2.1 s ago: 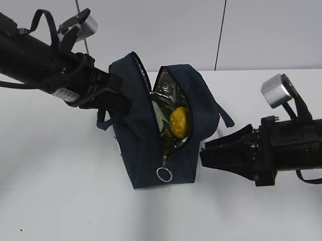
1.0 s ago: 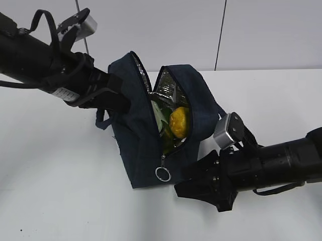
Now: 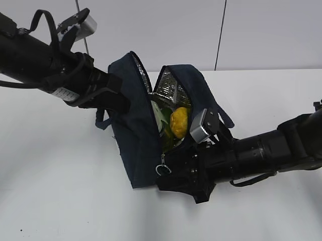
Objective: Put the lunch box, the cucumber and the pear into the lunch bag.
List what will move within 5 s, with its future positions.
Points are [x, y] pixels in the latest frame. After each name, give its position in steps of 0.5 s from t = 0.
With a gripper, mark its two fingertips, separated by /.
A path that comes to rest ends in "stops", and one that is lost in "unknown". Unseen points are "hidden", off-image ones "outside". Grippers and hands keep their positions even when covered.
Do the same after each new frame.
dark blue lunch bag: [159, 122] [159, 122] [159, 123] [157, 123] [155, 123] [153, 124] [153, 126] [153, 127] [152, 128] [150, 129] [148, 129]
robot's left gripper: [126, 107]/[126, 107] [126, 107]/[126, 107] [123, 111]/[128, 111] [119, 116]/[133, 116] [124, 126]/[141, 128] [122, 138]/[140, 143] [131, 132]/[139, 134] [133, 133]/[134, 133] [131, 137]/[131, 137] [126, 143]/[126, 143] [125, 141]/[125, 141]
robot's right gripper: [159, 182]/[164, 170] [161, 175]/[161, 175] [161, 176]/[161, 176] [164, 156]/[164, 156] [166, 141]/[166, 141] [166, 124]/[166, 124] [163, 104]/[163, 103] [164, 93]/[164, 92] [160, 72]/[160, 72] [145, 69]/[145, 68] [141, 58]/[141, 58]

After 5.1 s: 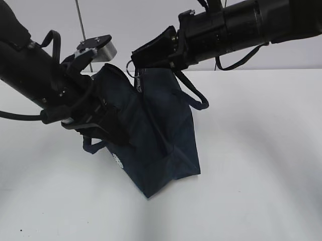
dark blue lunch bag: [148, 129] [150, 121] [153, 121] [150, 121] [147, 125] [145, 129] [145, 128] [147, 131] [149, 135] [152, 139] [155, 137]
robot's left gripper: [123, 142]/[125, 143] [119, 140]/[134, 146] [131, 115]/[148, 115] [137, 111]/[141, 111] [128, 129]/[128, 129] [126, 138]/[126, 138] [127, 141]/[127, 141] [132, 138]/[132, 138] [130, 147]/[131, 147] [117, 161]/[117, 161] [119, 127]/[127, 130]
robot's right gripper: [140, 54]/[141, 54] [143, 49]/[143, 49] [142, 52]/[142, 52] [140, 48]/[140, 48] [138, 50]/[138, 49] [137, 46]/[137, 46] [128, 42]/[128, 42] [121, 30]/[121, 30] [121, 36]/[122, 36] [145, 47]/[145, 47] [159, 45]/[159, 45]

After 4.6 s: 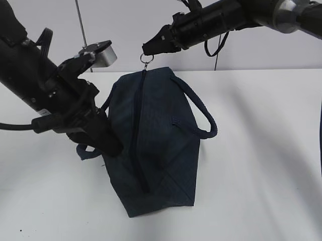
dark blue lunch bag: [153, 140] [156, 136] [156, 136] [156, 136] [156, 136] [155, 136] [152, 133] [152, 130] [150, 126] [149, 123] [147, 122]
robot's left gripper: [117, 153]/[117, 153] [118, 125]/[130, 130] [124, 113]/[139, 115] [126, 86]/[144, 87] [122, 60]/[142, 58] [130, 79]/[140, 76] [136, 73]/[136, 73] [143, 68]/[144, 68] [145, 57]/[145, 57] [146, 56]/[146, 56] [142, 60]/[145, 59]
robot's right gripper: [152, 47]/[152, 47] [159, 45]/[159, 45] [159, 45]/[159, 45] [159, 45]/[159, 45] [159, 46]/[159, 46] [160, 47]/[160, 46] [162, 49]/[162, 49] [172, 55]/[172, 55] [174, 72]/[174, 72] [177, 74]/[177, 74] [181, 66]/[190, 64]

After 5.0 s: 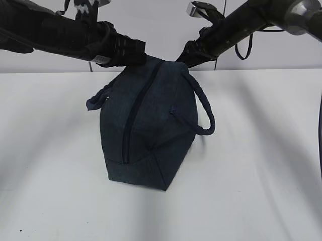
robot's left gripper: [143, 59]/[145, 59] [130, 50]/[144, 51] [100, 24]/[116, 26] [60, 44]/[78, 48] [24, 8]/[45, 9] outside/[9, 24] outside outside stops
robot's right gripper: [179, 66]/[188, 64] [195, 53]/[206, 52] [210, 19]/[224, 18] outside outside outside outside stops

